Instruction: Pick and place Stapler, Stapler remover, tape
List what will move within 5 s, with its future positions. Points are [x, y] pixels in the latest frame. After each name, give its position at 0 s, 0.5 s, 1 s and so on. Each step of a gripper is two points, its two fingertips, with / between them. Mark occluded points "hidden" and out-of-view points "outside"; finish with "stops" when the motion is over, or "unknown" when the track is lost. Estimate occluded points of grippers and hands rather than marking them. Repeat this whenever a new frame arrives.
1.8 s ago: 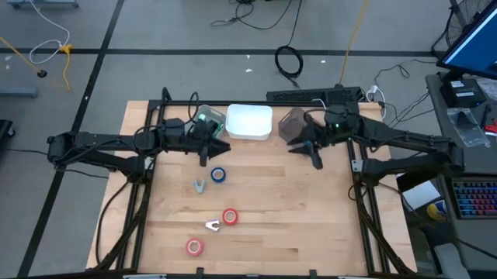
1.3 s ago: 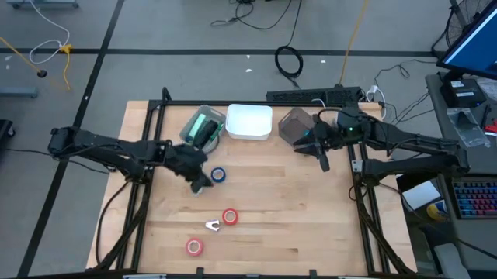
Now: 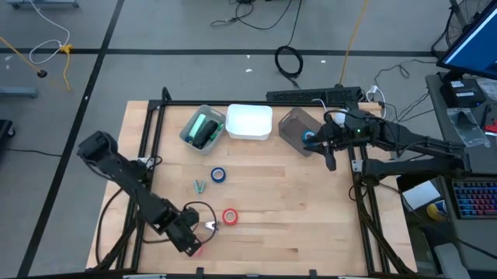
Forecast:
pink tape roll: [194, 247] [194, 247] [194, 247] hidden hidden hidden [229, 201] [253, 169] [259, 164] stops
robot's left gripper: [186, 239]/[190, 244] [187, 240]/[191, 244] [188, 239]/[193, 243] [189, 244]/[193, 248] [189, 244]/[193, 248] [196, 243]/[198, 245] [228, 194]/[230, 195] [253, 169]/[254, 169] [261, 163]/[261, 163] stops
robot's right gripper: [303, 148]/[303, 143] [305, 152]/[305, 148] [307, 154]/[307, 150] [307, 154]/[307, 150] [307, 154]/[307, 150] [307, 154]/[307, 150] [301, 156]/[299, 152] [285, 162]/[284, 157] [273, 157]/[273, 145] [266, 156]/[266, 144] [265, 160]/[264, 147]

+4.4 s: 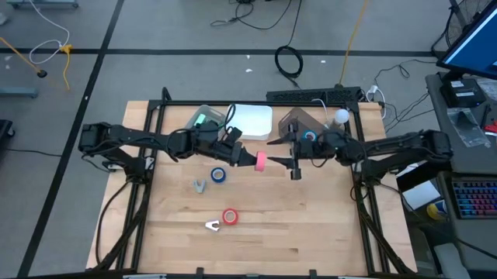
pink tape roll: [260, 161] [260, 161] [260, 161] [259, 162] [259, 160] [261, 155] [272, 129] [290, 115] [293, 124] [297, 125] [297, 125]
robot's left gripper: [261, 162]/[261, 162] [261, 162]/[261, 162] [260, 162]/[261, 162] [259, 164]/[260, 164] [259, 162]/[259, 162] [251, 157]/[252, 159] [228, 139]/[232, 141] [220, 119]/[224, 121] [217, 114]/[221, 117] stops
robot's right gripper: [268, 157]/[267, 144] [265, 160]/[264, 147] [264, 159]/[262, 146] [259, 159]/[258, 150] [258, 155]/[258, 152] [258, 153]/[258, 151] [272, 121]/[273, 119] [291, 111]/[292, 109] [296, 122]/[297, 121] [300, 123]/[301, 122] [300, 123]/[302, 122]

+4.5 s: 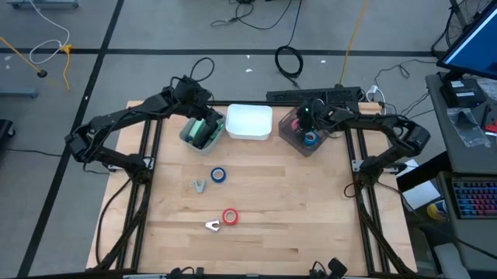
robot's left gripper: [217, 114]/[221, 117] [217, 114]/[221, 116] [217, 114]/[221, 117] [217, 116]/[221, 118] [223, 129]/[226, 133] [227, 143]/[231, 147] [226, 165]/[230, 170] [217, 174]/[221, 179] stops
robot's right gripper: [300, 123]/[301, 122] [300, 123]/[302, 122] [301, 125]/[303, 123] [299, 117]/[301, 115] [306, 109]/[306, 108] [313, 116]/[313, 116] [317, 130]/[317, 130] [314, 136]/[314, 136] stops

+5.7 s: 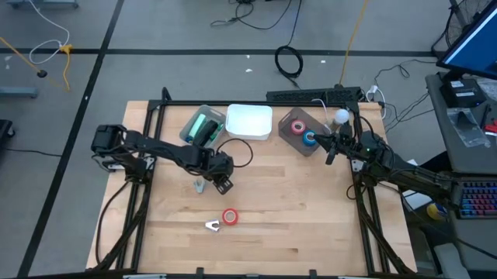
dark blue tape roll: hidden hidden hidden hidden [256, 152] [257, 142] stops
robot's left gripper: [219, 175]/[223, 180] [217, 179]/[222, 184] [219, 183]/[220, 184] [245, 176]/[245, 177] [259, 152]/[259, 152] [259, 143]/[259, 143] [259, 143]/[259, 143] [260, 143]/[259, 143] [260, 142]/[259, 143] [260, 142]/[259, 143] [256, 146]/[254, 148]
robot's right gripper: [313, 136]/[313, 136] [313, 136]/[313, 136] [313, 136]/[313, 136] [313, 136]/[313, 136] [307, 145]/[307, 143] [284, 143]/[284, 135] [267, 138]/[267, 128] [260, 139]/[260, 129] [260, 136]/[260, 132] stops

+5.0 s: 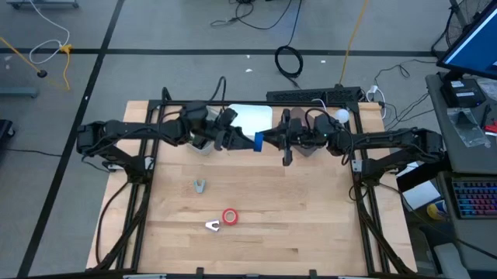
dark blue tape roll: [258, 142] [259, 134] [277, 117] [284, 119] [289, 125] [290, 130] stops
robot's left gripper: [256, 146]/[254, 148] [253, 137]/[252, 139] [250, 138]/[250, 140] [244, 142]/[246, 144] [232, 146]/[235, 149] [230, 143]/[233, 147] [230, 143]/[233, 147] [230, 143]/[233, 147] [231, 143]/[233, 146] [230, 148]/[233, 151] [232, 164]/[235, 169]
robot's right gripper: [260, 134]/[260, 133] [262, 129]/[262, 127] [281, 112]/[282, 111] [292, 111]/[293, 110] [293, 122]/[293, 120] [293, 128]/[294, 126] [292, 130]/[293, 128] [292, 131]/[294, 128] [291, 126]/[294, 122] [306, 119]/[309, 117] [318, 123]/[320, 121]

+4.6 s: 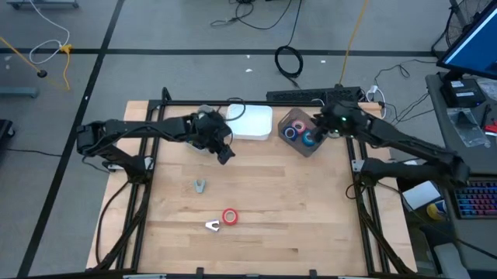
red tape roll: [230, 216] [230, 216] [230, 216] [230, 216] [230, 216] [230, 216] [230, 216] [231, 215] [231, 215] [236, 207] [251, 183]
robot's left gripper: [231, 151]/[234, 155] [232, 168]/[235, 173] [230, 182]/[233, 187] [225, 206]/[226, 212] [227, 206]/[229, 212] [228, 204]/[230, 211] [227, 209]/[228, 215] [229, 207]/[230, 214] [231, 203]/[232, 209] [232, 204]/[232, 206] [250, 180]/[251, 181]
robot's right gripper: [310, 119]/[312, 116] [319, 125]/[321, 122] [320, 130]/[321, 128] [315, 134]/[316, 132] [313, 137]/[314, 135] stops

